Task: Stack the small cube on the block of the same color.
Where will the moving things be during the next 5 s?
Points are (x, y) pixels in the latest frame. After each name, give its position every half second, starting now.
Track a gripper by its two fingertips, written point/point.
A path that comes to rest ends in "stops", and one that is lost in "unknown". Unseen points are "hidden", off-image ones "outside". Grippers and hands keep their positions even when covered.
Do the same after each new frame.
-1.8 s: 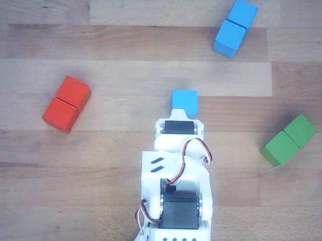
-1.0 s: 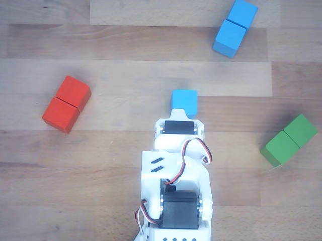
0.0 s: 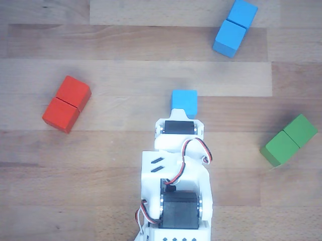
white robot gripper: (178, 110)/(178, 119) (178, 110)/(178, 119) (179, 103)/(179, 112) (180, 91)/(180, 100) (180, 94)/(180, 104) (187, 91)/(186, 108) (189, 88)/(187, 110) (189, 86)/(187, 111) (190, 83)/(188, 112) (190, 88)/(187, 113) (189, 93)/(187, 114)

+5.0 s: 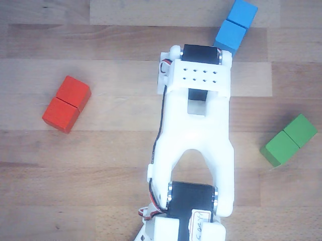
white robot gripper: (189, 93)/(187, 114) (189, 94)/(187, 114) (195, 73)/(192, 94) (229, 30)/(224, 52) (237, 19)/(232, 41) (237, 17)/(232, 39) (236, 15)/(231, 39) (237, 11)/(231, 39) (249, 11)/(241, 42) (291, 25)/(277, 52) (269, 33)/(257, 60)

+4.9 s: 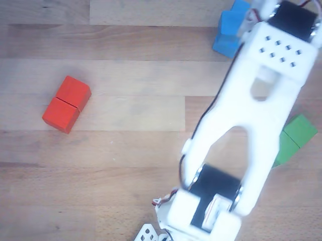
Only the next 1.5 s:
white robot gripper: (276, 27)/(264, 55) (238, 58)/(230, 79) (199, 89)/(196, 103) (176, 108)/(176, 117)

